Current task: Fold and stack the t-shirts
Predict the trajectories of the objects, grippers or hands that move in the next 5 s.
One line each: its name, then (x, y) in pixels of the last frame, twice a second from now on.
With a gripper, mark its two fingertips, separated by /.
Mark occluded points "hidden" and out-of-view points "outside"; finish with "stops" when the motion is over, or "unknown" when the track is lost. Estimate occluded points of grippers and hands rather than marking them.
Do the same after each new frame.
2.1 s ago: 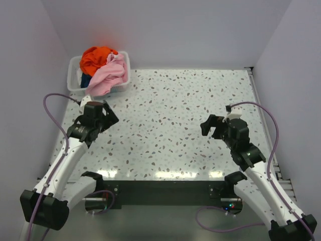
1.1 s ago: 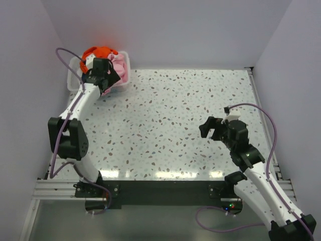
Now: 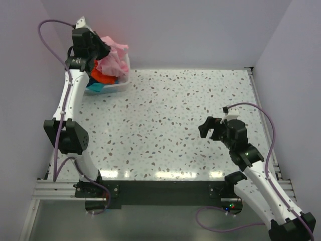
pink t-shirt: (112, 57) (147, 59) (170, 113) (169, 137) (169, 137) (169, 137) (169, 136) (164, 127) (166, 121) (170, 118) (165, 134)
robot's left gripper: (110, 48)/(110, 48) (150, 41)/(150, 41) (146, 83)/(147, 83) (109, 130)/(124, 122) (112, 128)/(126, 120) (123, 122)/(127, 120) (127, 119)/(127, 119) (130, 106)/(130, 106) (116, 89)/(116, 89) (117, 72)/(117, 72) (136, 99)/(152, 95)
robot's right gripper: (199, 127)/(215, 127) (200, 127)/(216, 127) (206, 126)/(223, 129) (194, 129)/(210, 129) (164, 116)/(178, 110) (162, 118)/(174, 109) (165, 115)/(168, 113) (173, 103)/(173, 102) (202, 91)/(203, 90) (217, 76)/(217, 75) (193, 97)/(209, 96)

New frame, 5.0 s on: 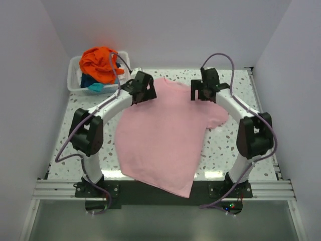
pink t-shirt: (165, 134) (165, 137) (166, 135) (175, 127) (186, 121) stops
robot's left gripper: (136, 99)/(152, 95) (130, 115)/(146, 110) (131, 136)/(146, 132) (145, 117)/(160, 114) (169, 95)/(183, 93) (158, 94)/(174, 92) (121, 150)/(137, 145) (125, 155)/(133, 152) (131, 151)/(131, 151) (122, 154)/(123, 154) (126, 150)/(133, 147)
robot's right gripper: (193, 97)/(209, 97) (187, 101)/(202, 100) (184, 109)/(199, 110) (204, 114)/(218, 120) (201, 138)/(215, 145) (205, 131)/(221, 138) (206, 137)/(222, 143) (206, 139)/(222, 145) stops

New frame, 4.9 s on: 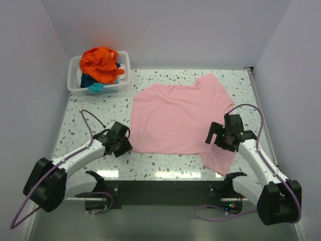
pink t-shirt: (186, 121) (186, 121) (179, 127) (178, 127) (178, 127) (178, 127) (178, 127) (179, 127) (181, 129) stops
robot's left gripper: (124, 152)/(131, 149) (132, 147)/(132, 147) (121, 159)/(121, 159) (114, 165)/(127, 155) (119, 117)/(134, 109) (119, 105)/(132, 100) (128, 102)/(129, 102) (135, 103)/(135, 103) (148, 118)/(149, 118) (142, 117)/(158, 119) (144, 112)/(155, 112)
robot's right gripper: (206, 142)/(222, 147) (206, 141)/(222, 146) (206, 141)/(221, 147) (206, 141)/(222, 146) (203, 132)/(218, 137) stops

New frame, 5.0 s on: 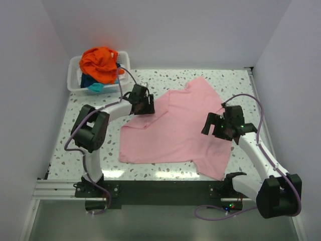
robot's left gripper: (144, 112)/(155, 112) (149, 111)/(154, 111) (151, 111)/(151, 111) (144, 103)/(144, 103) (133, 93)/(133, 93) (127, 92)/(127, 92) (120, 91)/(130, 91) (119, 94)/(135, 91) (118, 137)/(135, 132) (113, 164)/(128, 155) (116, 166)/(124, 161)
robot's right gripper: (202, 132)/(218, 136) (202, 132)/(218, 136) (202, 132)/(218, 136) (202, 132)/(218, 136) (203, 132)/(218, 136) (203, 133)/(219, 137) (203, 133)/(219, 137) (204, 132)/(220, 136) (209, 136)/(225, 142) (208, 138)/(225, 144) (208, 139)/(225, 145)

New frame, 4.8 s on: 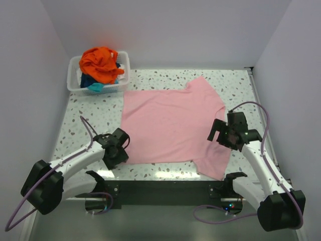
pink t-shirt: (177, 127) (177, 127) (177, 126) (175, 126) (175, 126) (175, 126) (175, 127) (174, 127) (174, 124) (174, 120) (172, 118)
robot's left gripper: (115, 167)/(125, 161) (118, 164)/(124, 161) (120, 159)/(120, 159) (116, 157)/(116, 157) (116, 157)/(116, 157) (116, 159)/(116, 159) (118, 160)/(118, 160) (117, 160)/(117, 160) (119, 145)/(119, 145) (120, 129)/(120, 129) (118, 126)/(118, 126)
robot's right gripper: (208, 138)/(225, 145) (209, 140)/(225, 147) (209, 156)/(225, 164) (200, 171)/(217, 173) (200, 178)/(213, 178) (206, 178)/(208, 178) (210, 176)/(210, 176) (213, 171)/(213, 171) (209, 153)/(210, 153) (207, 134)/(208, 134) (207, 129)/(207, 129)

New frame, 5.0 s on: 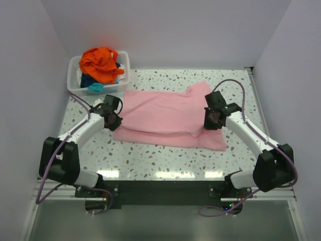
pink t-shirt: (172, 118) (172, 117) (172, 117) (172, 117) (171, 117) (171, 117) (170, 120) (168, 132) (168, 136) stops
robot's left gripper: (118, 126)/(118, 126) (113, 128)/(122, 119) (111, 122)/(122, 110) (123, 128)/(136, 118) (123, 125)/(136, 115) (125, 125)/(139, 115) (125, 136)/(139, 127) (117, 156)/(131, 146) (106, 125)/(119, 114) (107, 116)/(114, 110) (110, 114)/(114, 111)
robot's right gripper: (207, 128)/(207, 128) (205, 123)/(205, 123) (193, 113)/(210, 115) (184, 123)/(199, 126) (177, 111)/(191, 114) (189, 120)/(205, 122) (194, 138)/(210, 140) (201, 150)/(218, 153) (199, 130)/(216, 132) stops

